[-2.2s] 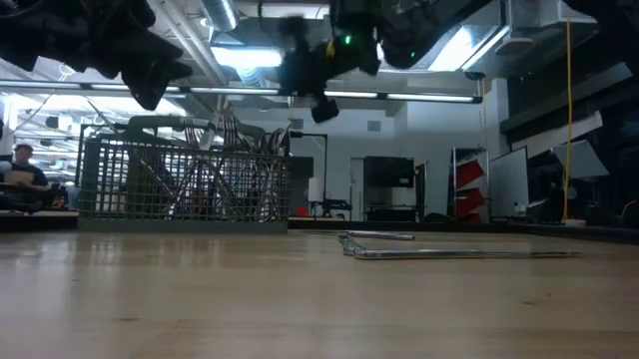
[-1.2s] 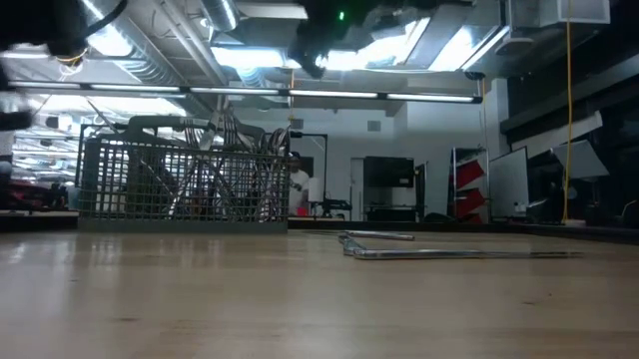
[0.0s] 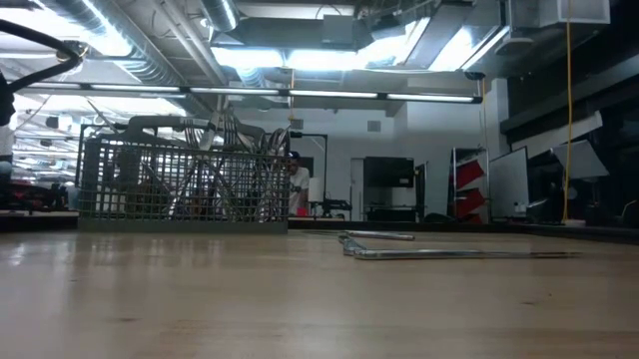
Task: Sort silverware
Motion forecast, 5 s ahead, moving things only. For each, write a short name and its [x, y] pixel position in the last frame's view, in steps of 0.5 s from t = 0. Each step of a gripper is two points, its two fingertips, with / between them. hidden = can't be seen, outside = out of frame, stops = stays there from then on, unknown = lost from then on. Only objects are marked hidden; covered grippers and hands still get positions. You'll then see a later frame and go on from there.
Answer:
silver table knife: hidden hidden hidden hidden hidden [1, 271] [33, 259] [57, 249] stops
robot's left gripper: outside outside outside outside outside outside outside [49, 239]/[49, 239] [50, 191]/[50, 191] outside outside
robot's right gripper: outside outside outside outside outside outside [397, 47]/[397, 47] [399, 146]/[399, 146] [394, 152]/[393, 153] stops

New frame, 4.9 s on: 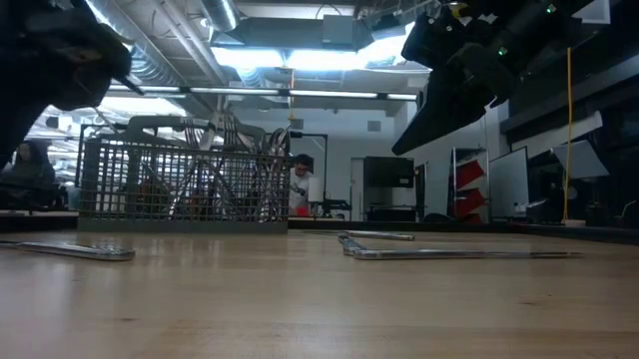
silver table knife: [55, 249] [55, 249] [55, 249] [50, 248] [40, 246] [39, 247] [44, 249] [38, 246] [38, 246] [38, 246] [45, 245]
robot's left gripper: outside [34, 187]/[73, 181] [36, 230]/[78, 224] [39, 248]/[80, 243] [6, 236]/[43, 237] [19, 242]/[58, 240] [6, 260]/[46, 258] outside/[31, 253] [26, 245]/[61, 243] [31, 255]/[63, 254] [15, 261]/[22, 262]

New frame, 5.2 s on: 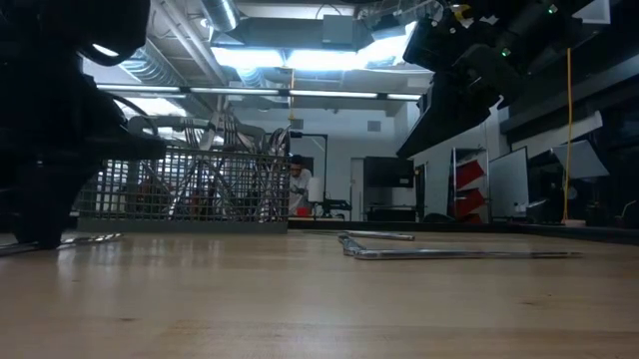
silver table knife: [48, 244] [62, 241] [106, 206] [151, 171] [187, 133] [187, 86] [183, 78] [178, 98] [181, 125] [181, 145] [182, 158]
robot's left gripper: [26, 255]/[34, 255] [74, 243]/[81, 242] [133, 225]/[139, 223] [175, 194]/[180, 192] [199, 121]/[203, 118] [198, 71]/[201, 69] [180, 65]/[183, 64] [187, 86]/[190, 87] [186, 112]/[190, 113] [186, 123]/[194, 124] [186, 125]/[194, 126]
robot's right gripper: [401, 158]/[400, 159] [401, 158]/[400, 159] [401, 158]/[400, 159] [401, 158]/[400, 159] [401, 158]/[400, 159] [402, 159]/[401, 159] [402, 159]/[401, 159] [402, 159]/[400, 159] [411, 167]/[409, 167] stops

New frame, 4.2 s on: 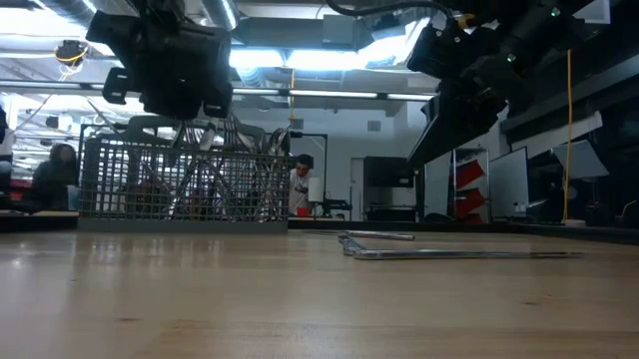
silver table knife: [180, 137] [181, 150] [182, 163] [183, 170] stops
robot's left gripper: [189, 119]/[193, 119] [187, 124]/[194, 125] [180, 123]/[193, 124] [175, 106]/[189, 106] [188, 83]/[202, 78] [280, 59]/[291, 41] [336, 121]/[350, 100] [342, 166]/[360, 153] [338, 214]/[359, 204] [337, 227]/[358, 218] [341, 241]/[362, 231]
robot's right gripper: [411, 168]/[410, 168] [410, 167]/[409, 167] [410, 166]/[408, 166] [408, 163]/[406, 163] [430, 158]/[428, 158] [473, 146]/[470, 147] [568, 128]/[559, 131] [580, 120]/[570, 122] [569, 121]/[560, 123] stops

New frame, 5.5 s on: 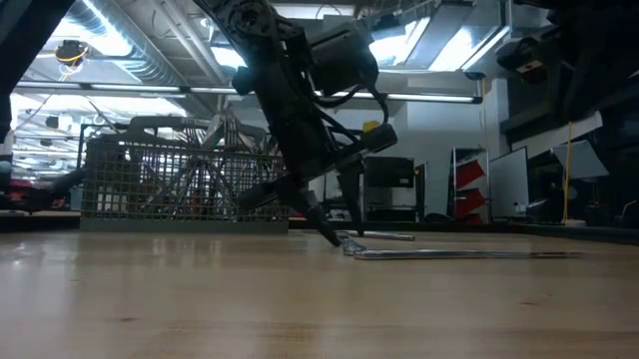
silver table knife: [350, 244] [351, 244] [347, 244] [319, 244] [303, 244] [303, 244] [303, 244] [299, 245] [263, 243] [255, 242] [255, 242]
robot's left gripper: [333, 251]/[355, 243] [365, 220]/[386, 210] [367, 239]/[389, 230] [326, 245]/[348, 240] [294, 225]/[317, 222] [291, 225]/[312, 222] [289, 227]/[312, 223] [280, 244]/[303, 243] [258, 246]/[261, 247] [258, 244]/[260, 244] [262, 241]/[262, 241]

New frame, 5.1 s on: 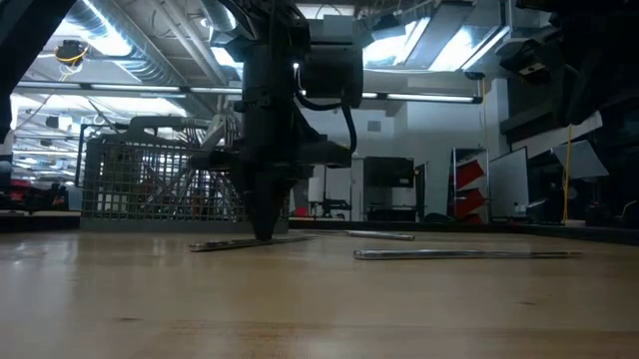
silver table knife: [256, 242] [250, 244] [250, 244] [250, 244] [249, 244] [248, 244] [255, 236] [257, 219] [256, 132] [226, 79] [190, 70]
robot's left gripper: [262, 241]/[262, 241] [252, 240]/[262, 240] [256, 235]/[268, 234] [256, 242]/[267, 243] [251, 255]/[262, 256] [254, 254]/[259, 255] [264, 232]/[268, 233] [265, 224]/[269, 224] [279, 123]/[283, 122] [221, 52]/[224, 52] [202, 57]/[206, 57]

